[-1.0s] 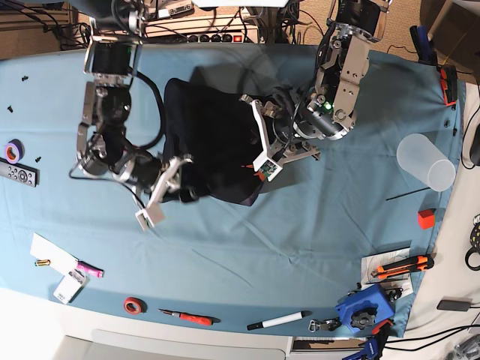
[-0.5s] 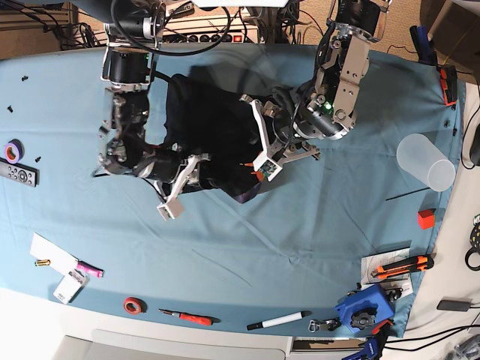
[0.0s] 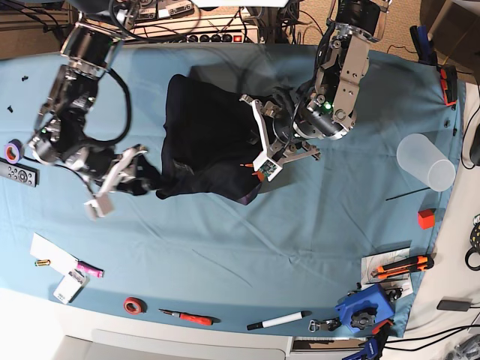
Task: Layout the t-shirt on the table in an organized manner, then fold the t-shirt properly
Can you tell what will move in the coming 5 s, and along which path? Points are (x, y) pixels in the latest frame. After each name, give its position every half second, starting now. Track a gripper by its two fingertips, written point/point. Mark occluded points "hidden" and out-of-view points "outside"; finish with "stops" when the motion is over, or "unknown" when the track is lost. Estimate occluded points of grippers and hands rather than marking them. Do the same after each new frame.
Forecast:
black t-shirt with sun print: (211, 142) (211, 142) (216, 146) (233, 154) (228, 165) (218, 177) stops
robot's left gripper: (258, 148)/(249, 141) (257, 147)/(248, 141) (257, 147)/(248, 141) (247, 160)/(236, 151) (258, 144)/(247, 135) (258, 138)/(247, 130) (259, 140)/(248, 131) (259, 140)/(248, 131) (299, 158)/(287, 151) (356, 145)/(356, 145) (386, 98)/(385, 97)
robot's right gripper: (164, 178)/(151, 184) (167, 135)/(152, 138) (208, 131)/(195, 133) (227, 135)/(223, 137) (188, 199)/(187, 201) (203, 208)/(202, 210) (192, 202)/(186, 213) (186, 235)/(176, 242) (195, 165)/(195, 165) (175, 181)/(175, 181) (149, 116)/(149, 116)

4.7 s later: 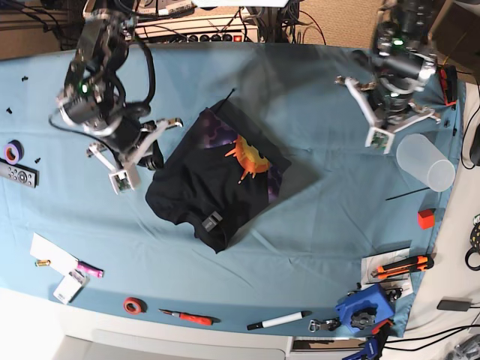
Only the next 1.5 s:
robot's left gripper: (372, 132)/(371, 132) (385, 72)/(384, 72) (376, 7)/(376, 7) outside
robot's right gripper: (165, 159)/(164, 159) (149, 81)/(149, 81) (152, 12)/(152, 12) outside

